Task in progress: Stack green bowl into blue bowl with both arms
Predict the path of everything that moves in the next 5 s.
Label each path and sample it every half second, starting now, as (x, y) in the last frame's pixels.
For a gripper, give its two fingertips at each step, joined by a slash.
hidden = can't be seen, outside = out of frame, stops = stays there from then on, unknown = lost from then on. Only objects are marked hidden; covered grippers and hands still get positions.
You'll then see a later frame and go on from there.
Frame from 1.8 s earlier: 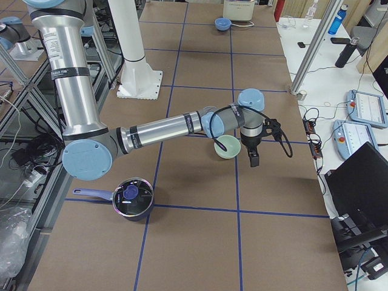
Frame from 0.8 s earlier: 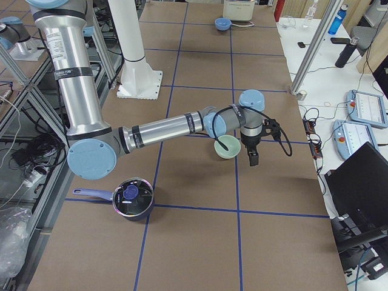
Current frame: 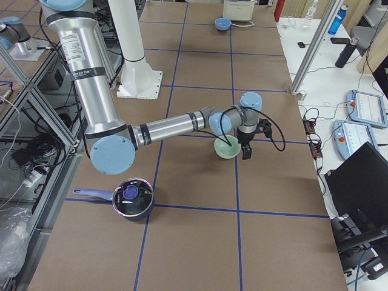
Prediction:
robot's left gripper: outside outside (226, 3)/(226, 8) (226, 8)/(226, 12) (225, 9)/(224, 13) (221, 10)/(221, 14) (220, 13)/(219, 18) (219, 15)/(219, 20) (219, 15)/(219, 20) (219, 16)/(219, 21) (220, 19)/(220, 20)
robot's right gripper: (240, 143)/(244, 159) (239, 145)/(243, 160) (238, 143)/(242, 158) (238, 140)/(242, 156) (238, 140)/(242, 155) (238, 140)/(242, 155) (238, 140)/(242, 155) (237, 141)/(241, 156) (234, 143)/(238, 158) stops

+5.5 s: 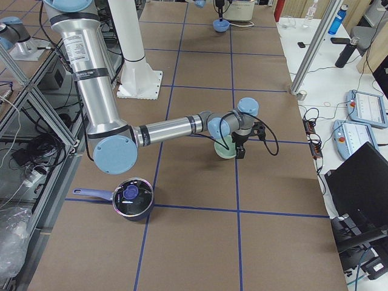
green bowl: (227, 147) (227, 147) (227, 147) (228, 147) (229, 147) (233, 141) (243, 124) (250, 108) (252, 99) (255, 90) (255, 89)
blue bowl: (221, 25) (225, 24) (229, 23) (230, 24) (231, 26) (230, 34) (226, 49) (220, 64) (215, 73) (210, 83) (210, 83)
robot's left gripper: (220, 20)/(220, 20) (221, 20)/(221, 21) (227, 17)/(227, 17) (230, 18)/(230, 18) (229, 21)/(229, 21) (228, 24)/(228, 24) (224, 41)/(224, 41) (216, 61)/(216, 62) (210, 71)/(210, 71) (207, 74)/(207, 74) (207, 74)/(207, 75)
robot's right gripper: (234, 143)/(237, 158) (233, 143)/(237, 158) (231, 147)/(234, 162) (229, 153)/(233, 168) (231, 152)/(233, 163) (233, 153)/(233, 153) (241, 135)/(241, 136) (248, 112)/(248, 112) (250, 101)/(250, 102) stops

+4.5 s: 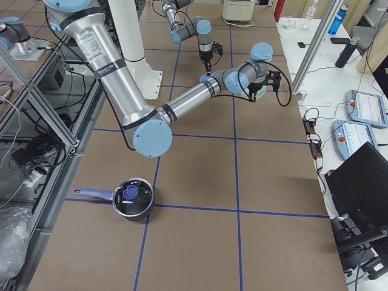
green bowl: (255, 90) (255, 89) (254, 88) (245, 78) (232, 71) (219, 73) (212, 74) (211, 76) stops
robot's left gripper: (207, 74)/(207, 74) (207, 74)/(207, 75) (208, 67)/(209, 72) (220, 42)/(219, 48) (230, 16)/(229, 21) outside/(229, 3) outside stops
robot's right gripper: (250, 99)/(250, 100) (251, 99)/(251, 100) (250, 98)/(250, 98) (241, 86)/(241, 87) (227, 78)/(227, 79) (215, 79)/(215, 80) (206, 82)/(206, 83) (205, 84)/(205, 85) (206, 85)/(206, 85) (209, 84)/(209, 85) (209, 85)/(209, 85)

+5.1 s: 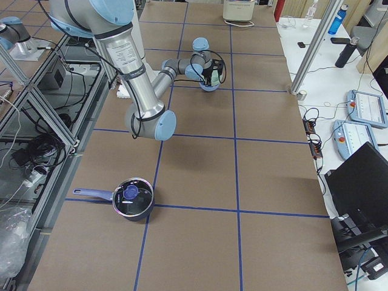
robot's right gripper: (209, 85)/(209, 85) (210, 84)/(210, 85) (210, 84)/(210, 85) (208, 85)/(208, 85) (208, 86)/(208, 86) (210, 82)/(209, 88) (225, 80)/(224, 93) (242, 96)/(244, 110) (253, 110)/(254, 126) (251, 130)/(253, 147) (247, 146)/(250, 164)

